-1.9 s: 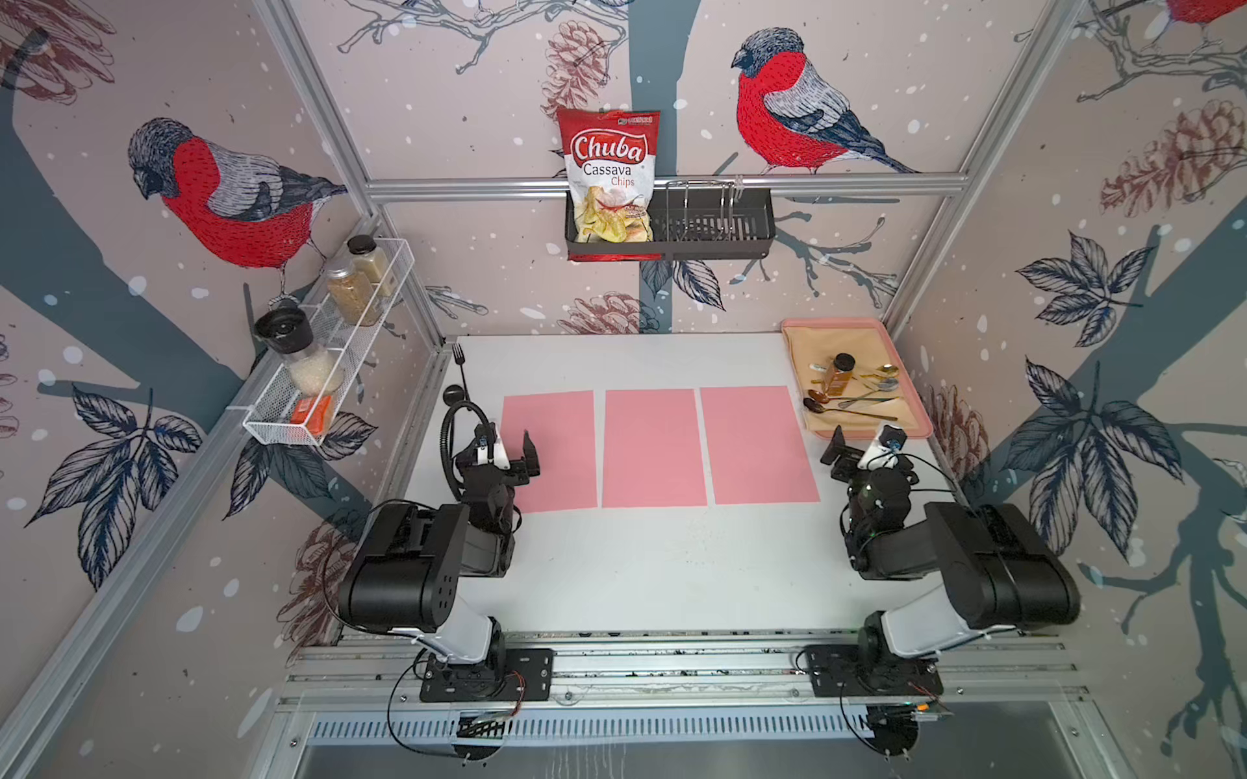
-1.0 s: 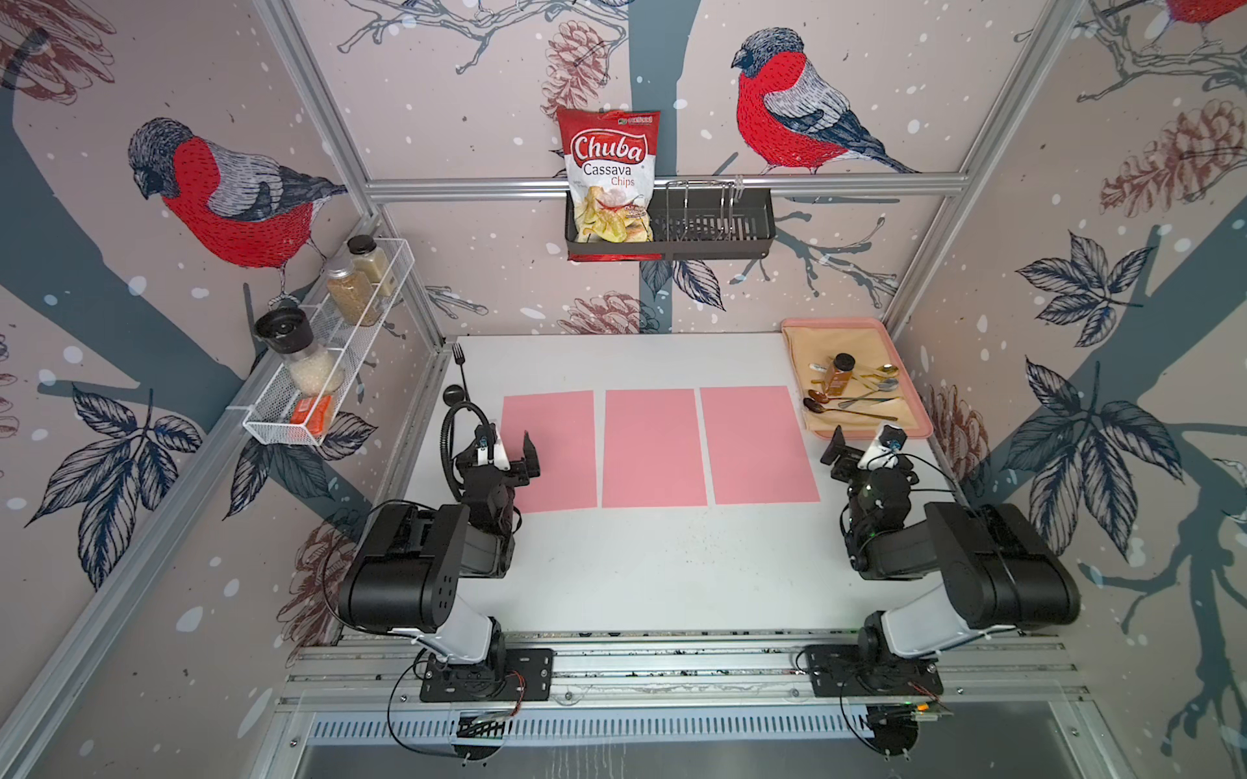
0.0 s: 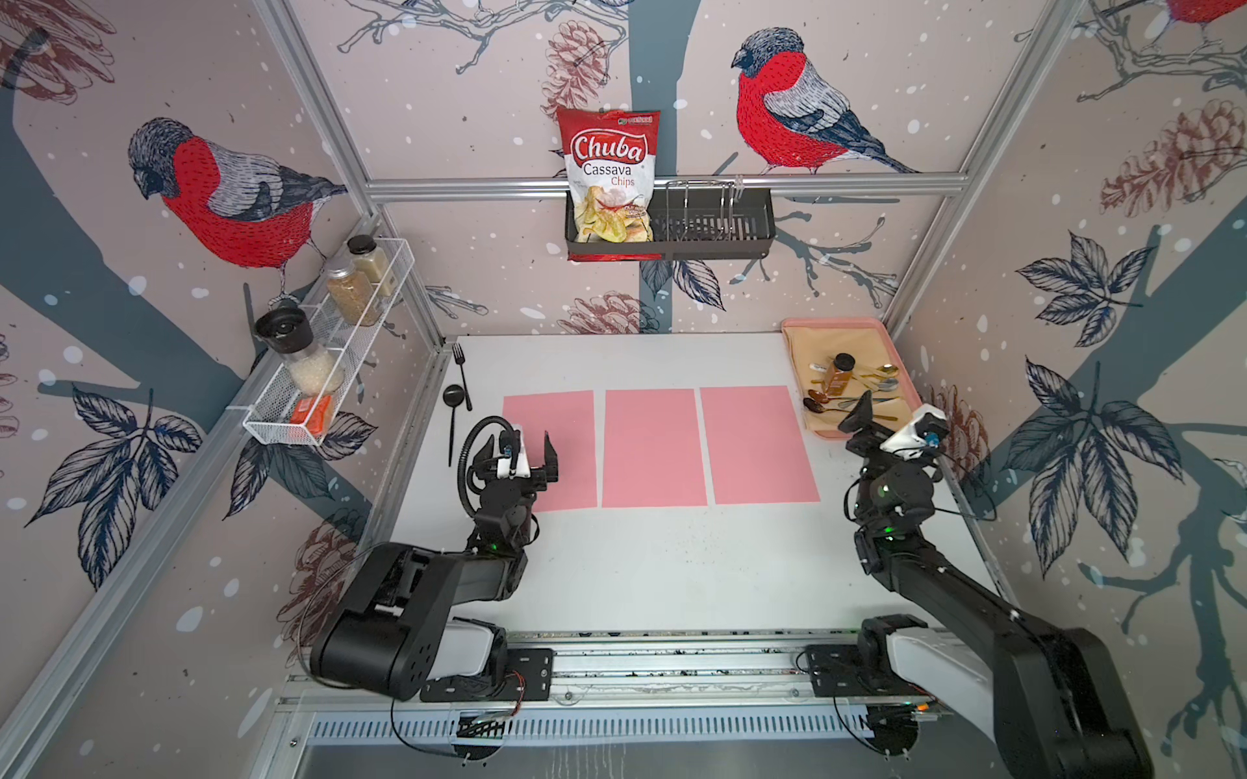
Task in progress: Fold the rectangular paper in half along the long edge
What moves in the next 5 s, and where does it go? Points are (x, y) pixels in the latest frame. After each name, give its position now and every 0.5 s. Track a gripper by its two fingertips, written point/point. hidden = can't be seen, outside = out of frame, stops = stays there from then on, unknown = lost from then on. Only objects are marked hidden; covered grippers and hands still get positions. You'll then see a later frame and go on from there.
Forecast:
robot's left gripper: (494, 437)/(544, 435) (467, 350)/(520, 328) (447, 367)/(500, 349) (496, 401)/(496, 401) (478, 450)/(479, 449) (486, 457)/(487, 457) (488, 455)/(489, 455) (491, 453)/(492, 453) stops
robot's right gripper: (868, 393)/(917, 417) (796, 334)/(843, 351) (736, 340)/(787, 351) (639, 349)/(683, 350) (591, 399)/(626, 397) (568, 432)/(600, 429) (566, 439)/(598, 436) (564, 447)/(595, 445) stops

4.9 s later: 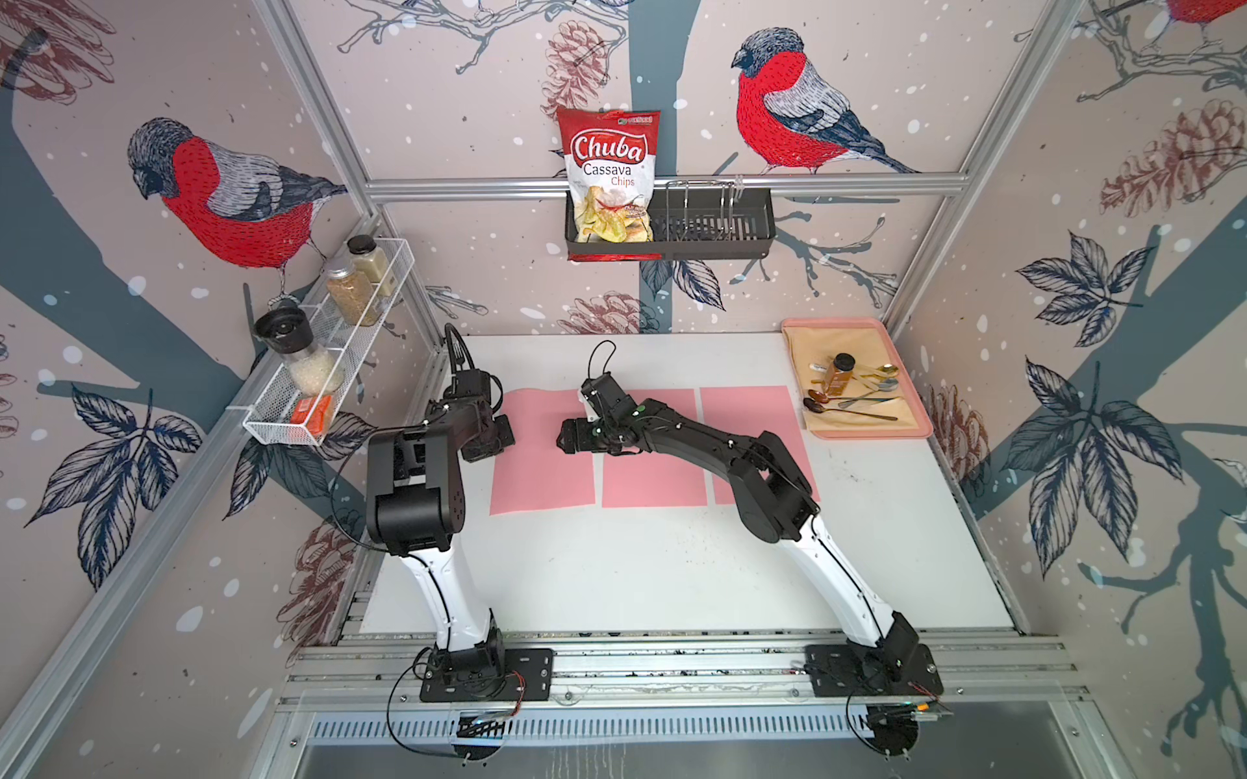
robot's left gripper: (499, 450)/(499, 450) (500, 450)/(501, 450) (509, 447)/(509, 447) (515, 444)/(515, 444) (519, 443)/(519, 443) (523, 443)/(524, 443) (527, 443)/(527, 443) stops

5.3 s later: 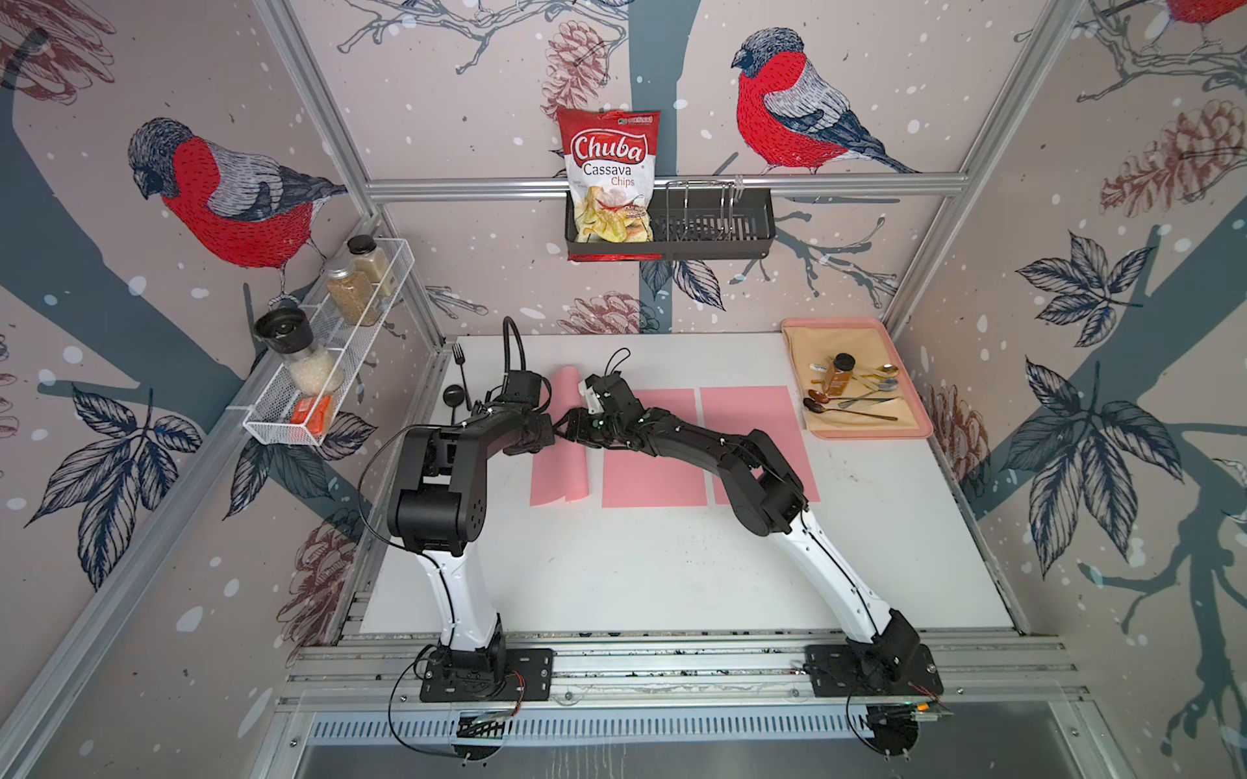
pink paper sheet: (561, 432) (561, 432) (568, 435) (587, 430) (610, 421) (644, 409) (680, 394) (694, 389) (701, 388) (711, 388) (713, 384)
robot's left gripper: (536, 445)/(537, 445) (537, 444)/(538, 443) (543, 446)/(544, 446) (548, 441)/(549, 441) (538, 404)/(539, 404) (560, 378)/(561, 378) (618, 394)/(622, 393) (671, 392)/(671, 392) (691, 399)/(692, 399) (698, 395)/(699, 395) (711, 399)/(714, 399)
robot's right gripper: (550, 431)/(564, 435) (550, 435)/(561, 438) (559, 436)/(566, 440) (564, 423)/(570, 427) (584, 405)/(587, 409) (637, 401)/(637, 404) (679, 383)/(675, 386) (691, 373)/(686, 377) (699, 371)/(696, 376) (710, 374)/(710, 378) (712, 371)/(712, 376)

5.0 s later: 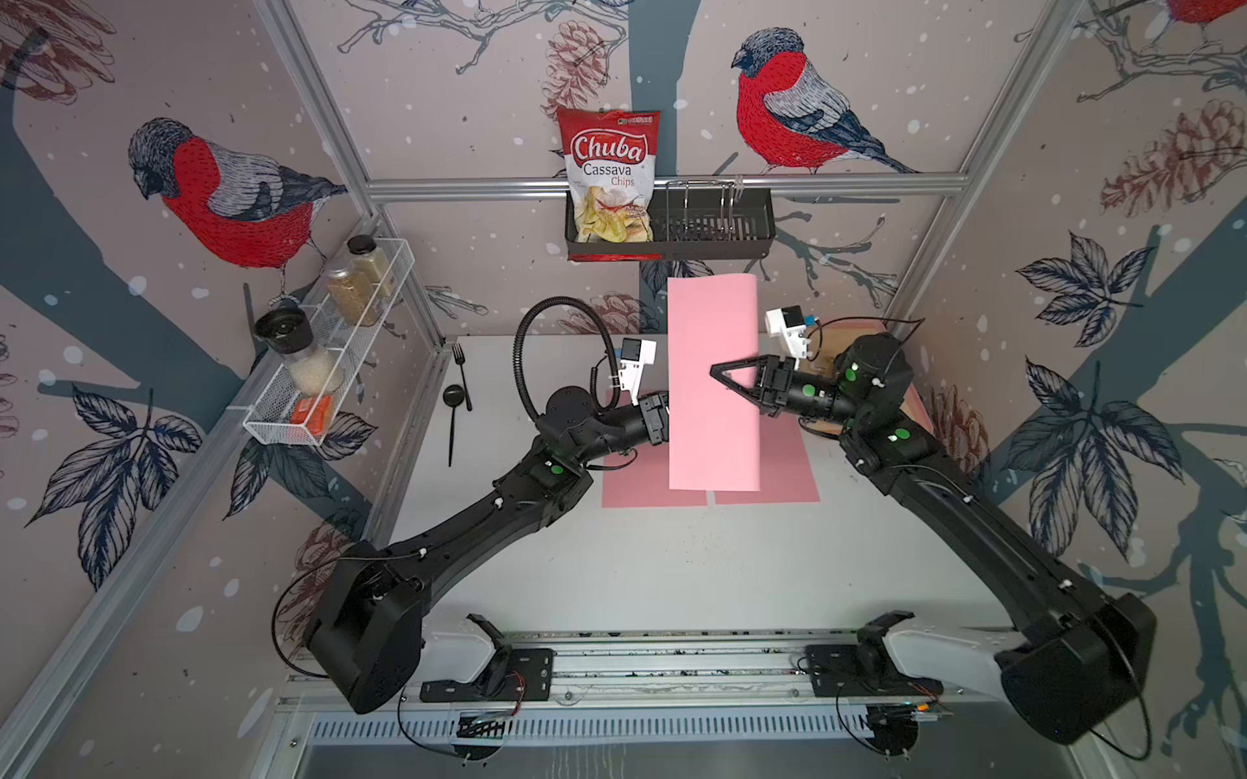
pink paper sheet: (713, 384) (717, 384) (720, 385) (724, 386) (730, 389) (734, 388) (737, 388) (738, 389) (740, 391) (745, 393) (753, 393)
robot's right gripper: (712, 371)/(712, 376) (710, 369)/(710, 374) (722, 366)/(721, 373) (725, 365)/(726, 373) (732, 366)/(733, 375) (738, 366)/(738, 373) (745, 362)/(744, 369) (743, 364)/(742, 370) (742, 366)/(742, 371) (748, 367)/(746, 373) (759, 367)/(756, 372)

